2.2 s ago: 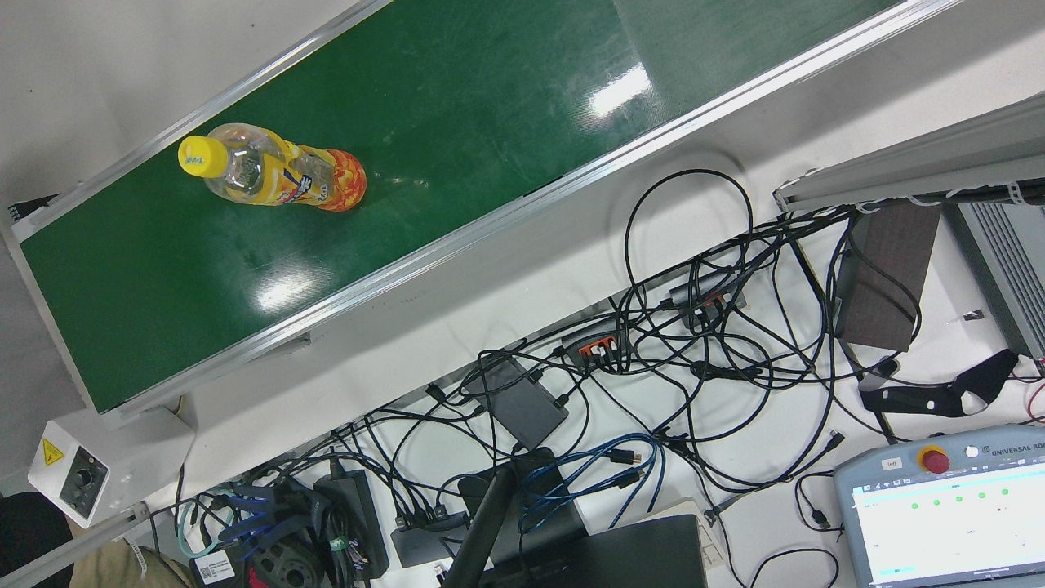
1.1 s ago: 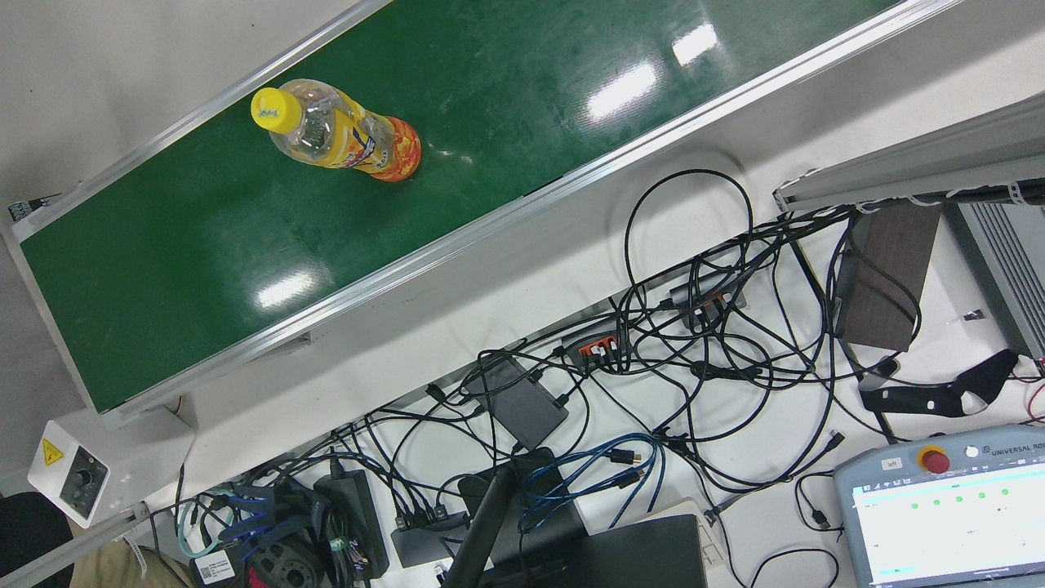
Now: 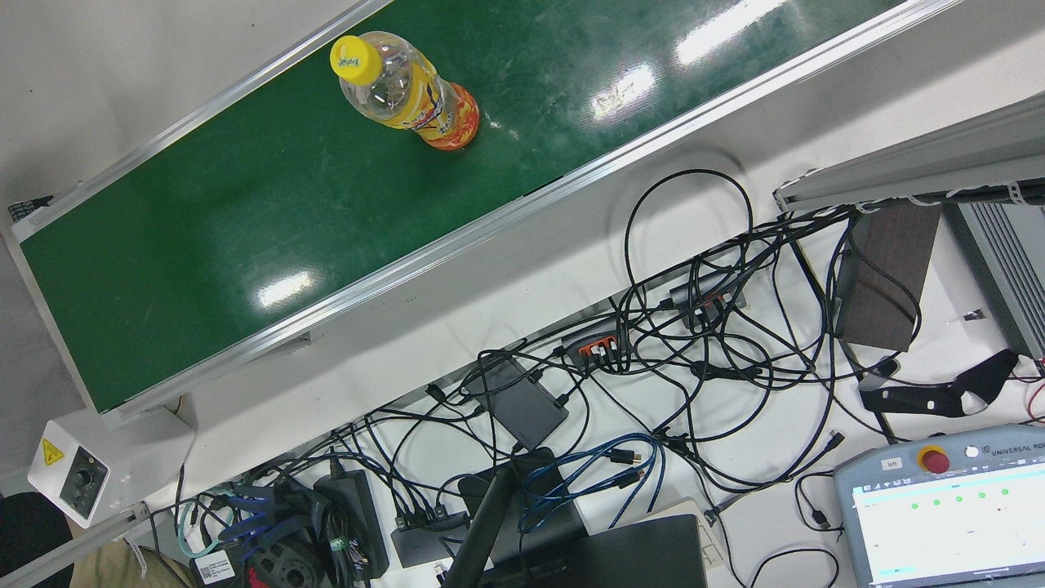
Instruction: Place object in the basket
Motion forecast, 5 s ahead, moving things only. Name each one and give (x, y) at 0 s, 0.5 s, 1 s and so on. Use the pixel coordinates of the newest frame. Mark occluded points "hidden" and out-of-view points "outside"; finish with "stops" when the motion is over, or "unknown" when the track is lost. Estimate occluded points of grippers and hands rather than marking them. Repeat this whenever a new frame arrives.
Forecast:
plastic bottle with yellow cap: (407, 93) (441, 73) (475, 54) (509, 36) (544, 19) (580, 10) (616, 1) (654, 0) hidden hidden hidden

